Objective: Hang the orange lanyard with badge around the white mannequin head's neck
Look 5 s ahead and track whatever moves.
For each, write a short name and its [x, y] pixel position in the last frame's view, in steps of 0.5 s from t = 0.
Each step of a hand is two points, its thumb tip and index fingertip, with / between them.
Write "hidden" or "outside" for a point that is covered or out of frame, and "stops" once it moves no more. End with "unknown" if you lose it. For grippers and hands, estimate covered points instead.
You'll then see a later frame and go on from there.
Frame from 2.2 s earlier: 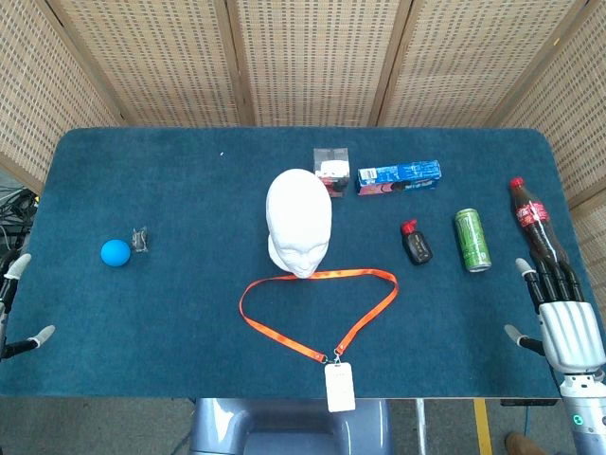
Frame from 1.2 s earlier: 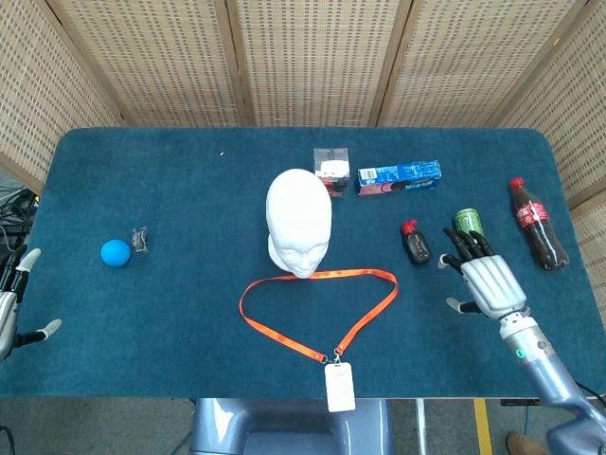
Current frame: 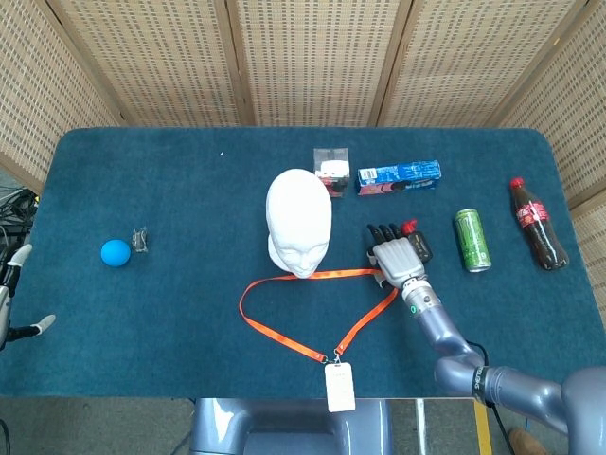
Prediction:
left robot hand: [53, 317]/[29, 246] [53, 316]/[29, 246] [55, 316]/[31, 246] [81, 314]/[67, 248] [181, 294]/[190, 252] [223, 291]/[234, 258] [253, 299]/[262, 271] [257, 291]/[265, 274] [259, 285]/[264, 276] [260, 284]/[264, 280] [258, 287]/[261, 284]
right robot hand: [375, 273]/[373, 264] [372, 275]/[370, 269] [369, 279]/[367, 274] [368, 282]/[366, 277] [364, 283]/[363, 278] [359, 281]/[358, 276] stops

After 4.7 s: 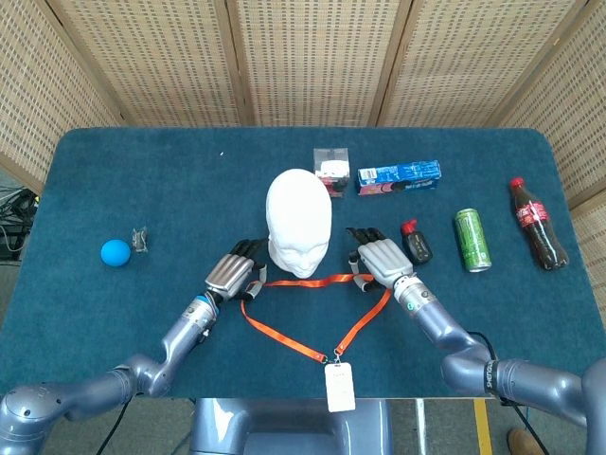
orange lanyard with white badge: [319, 341] [317, 344] [315, 345] [307, 327] [298, 286] [301, 251] [310, 238] [332, 254] stops
left robot hand: [260, 284]/[263, 282] [257, 289]/[260, 286] [250, 286]/[253, 282] [238, 263]/[242, 259] [228, 231]/[231, 227] [223, 203]/[227, 199] [226, 189]/[226, 171] [221, 203]/[205, 131] [176, 219]/[159, 143] [108, 276]/[93, 203] [84, 298]/[65, 226]
right robot hand: [356, 277]/[356, 272] [354, 283]/[353, 279] [348, 286]/[347, 281] [343, 274]/[342, 268] [350, 241]/[349, 234] [362, 200]/[362, 193] [369, 170]/[371, 152] [381, 181]/[390, 110] [434, 198]/[442, 129] [468, 260]/[454, 227] [393, 306]/[374, 282]

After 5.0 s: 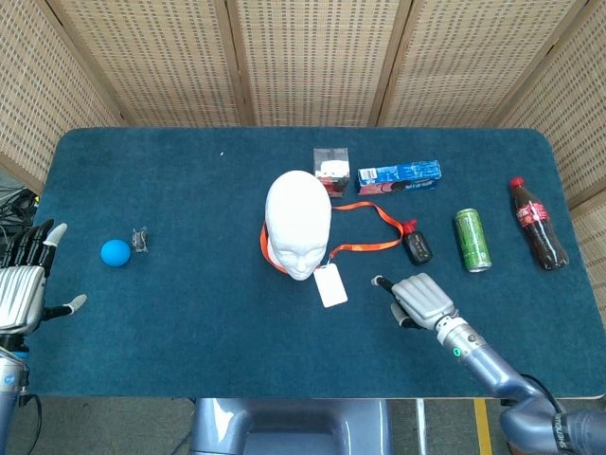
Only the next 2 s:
orange lanyard with white badge: [332, 254] [332, 254] [332, 258] [330, 275] [327, 282]
right robot hand: [393, 306]/[374, 282] [356, 304]/[339, 285] [357, 311]/[340, 296] [354, 345]/[335, 329] [348, 352]/[329, 337]

